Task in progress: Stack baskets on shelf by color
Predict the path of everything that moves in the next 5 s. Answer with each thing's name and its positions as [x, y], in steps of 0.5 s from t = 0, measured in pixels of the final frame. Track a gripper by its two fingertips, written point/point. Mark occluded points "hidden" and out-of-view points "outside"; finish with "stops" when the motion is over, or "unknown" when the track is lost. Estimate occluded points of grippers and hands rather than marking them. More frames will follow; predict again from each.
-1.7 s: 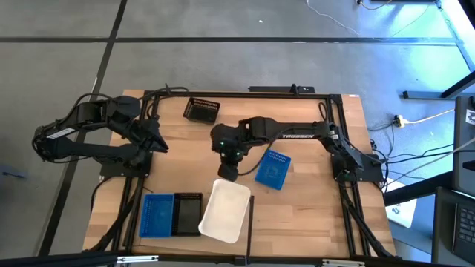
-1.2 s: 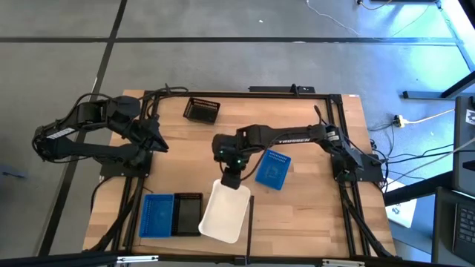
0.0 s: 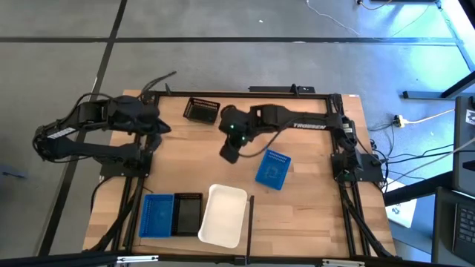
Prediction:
robot's left gripper: [172, 129]/[172, 130] [184, 128]/[185, 130] [197, 123]/[199, 124] [202, 126]/[203, 127] [203, 120]/[204, 122] [204, 121]/[204, 123] [204, 119]/[204, 121] [206, 120]/[206, 122] [208, 120]/[208, 122] [211, 124]/[211, 125] [204, 130]/[204, 130]
robot's right gripper: [224, 149]/[225, 147] [225, 129]/[226, 127] [245, 108]/[246, 106] [255, 97]/[256, 95] stops

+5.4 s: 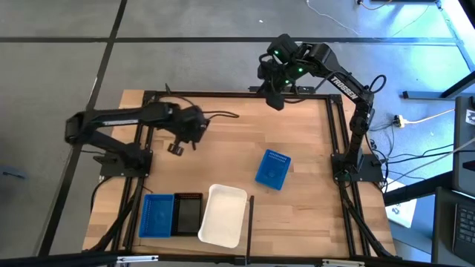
black plastic basket: [193, 124] [182, 143] [182, 165] [184, 188] [186, 201] [187, 208] [189, 209] [190, 205] [188, 206] [187, 210] [187, 211]
robot's left gripper: [194, 136]/[194, 136] [177, 154]/[177, 154] [171, 175]/[171, 175] [164, 207]/[164, 207] [169, 213]/[168, 213] [172, 214]/[170, 215] [171, 214]/[171, 214] [174, 208]/[174, 208] [175, 207]/[172, 208] [175, 203]/[173, 205] [178, 162]/[178, 165]
robot's right gripper: [257, 96]/[257, 94] [259, 98]/[259, 96] [257, 100]/[257, 98] [256, 112]/[255, 111] [255, 112]/[254, 110] [255, 112]/[254, 110] [255, 112]/[255, 110] [256, 112]/[255, 111] [256, 112]/[255, 111] [256, 112]/[255, 111] [264, 113]/[264, 111]

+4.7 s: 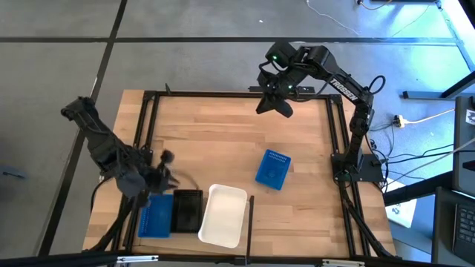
blue plastic basket: [273, 169] [273, 169] [273, 169] [273, 169] [273, 169] [273, 169] [273, 169] [263, 162] [247, 151] [225, 151] [208, 153]
robot's left gripper: [180, 186]/[179, 188] [177, 151]/[177, 154] [175, 129]/[176, 132] [174, 121]/[176, 123] stops
robot's right gripper: [257, 113]/[256, 111] [266, 117]/[266, 115] [274, 137]/[273, 135] [276, 144]/[277, 141] [278, 152]/[279, 149] [277, 156]/[278, 153] [273, 155]/[274, 152] [265, 157]/[266, 155] [243, 135]/[243, 135] [212, 122]/[212, 122] [202, 136]/[202, 136]

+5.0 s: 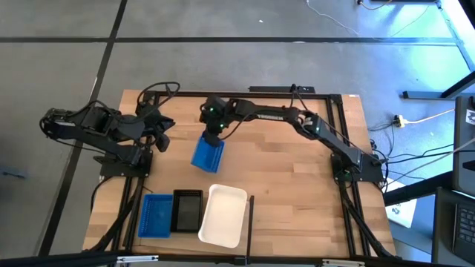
robot's left gripper: [175, 120]/[176, 122] [175, 120]/[176, 123] [172, 121]/[174, 123] [162, 127]/[164, 127] [166, 138]/[168, 138] [176, 137]/[179, 137] [181, 145]/[183, 145] [188, 147]/[190, 148] [194, 149]/[196, 150] [190, 150]/[192, 151] [189, 151]/[191, 151]
robot's right gripper: [202, 136]/[202, 136] [203, 137]/[203, 135] [201, 133]/[201, 130] [207, 123]/[206, 119] [221, 110]/[220, 105] [237, 106]/[236, 102] [242, 111]/[241, 107] stops

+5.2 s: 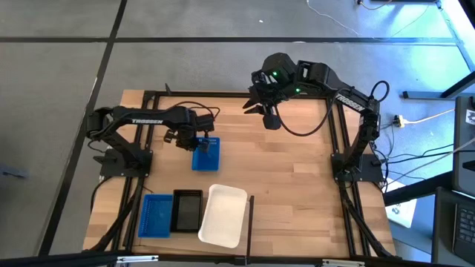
blue plastic basket: [206, 154] [206, 154] [206, 154] [206, 154] [206, 154] [206, 154] [199, 159] [181, 164] [161, 176] [151, 193] [154, 202]
robot's left gripper: [190, 150]/[192, 151] [191, 151]/[194, 152] [193, 151]/[195, 152] [195, 151]/[197, 151] [195, 152]/[198, 153] [197, 148]/[199, 149] [196, 151]/[197, 151] [174, 149]/[174, 149] [153, 170]/[153, 170] [140, 184]/[140, 184] [147, 193]/[147, 193]

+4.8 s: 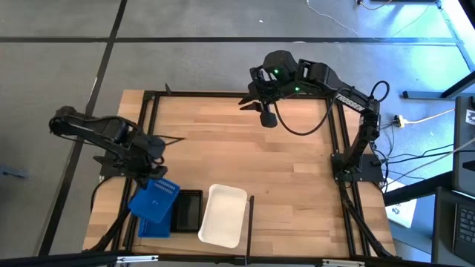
blue plastic basket: [154, 199] [154, 207] [157, 211] stops
robot's left gripper: [145, 189]/[145, 189] [145, 196]/[145, 196] [147, 196]/[149, 196] [155, 190]/[157, 191] [149, 194]/[151, 194] [148, 194]/[150, 194] [163, 171]/[164, 172] [159, 137]/[159, 138] [145, 122]/[145, 122] [129, 114]/[129, 114] [120, 117]/[120, 117]
robot's right gripper: [240, 109]/[239, 105] [240, 109]/[239, 105] [240, 109]/[239, 105] [240, 109]/[239, 104] [240, 109]/[239, 104] [240, 109]/[239, 104] [246, 105]/[245, 101] [289, 93]/[288, 90] [322, 94]/[322, 94] [327, 103]/[327, 103] [334, 116]/[334, 116]

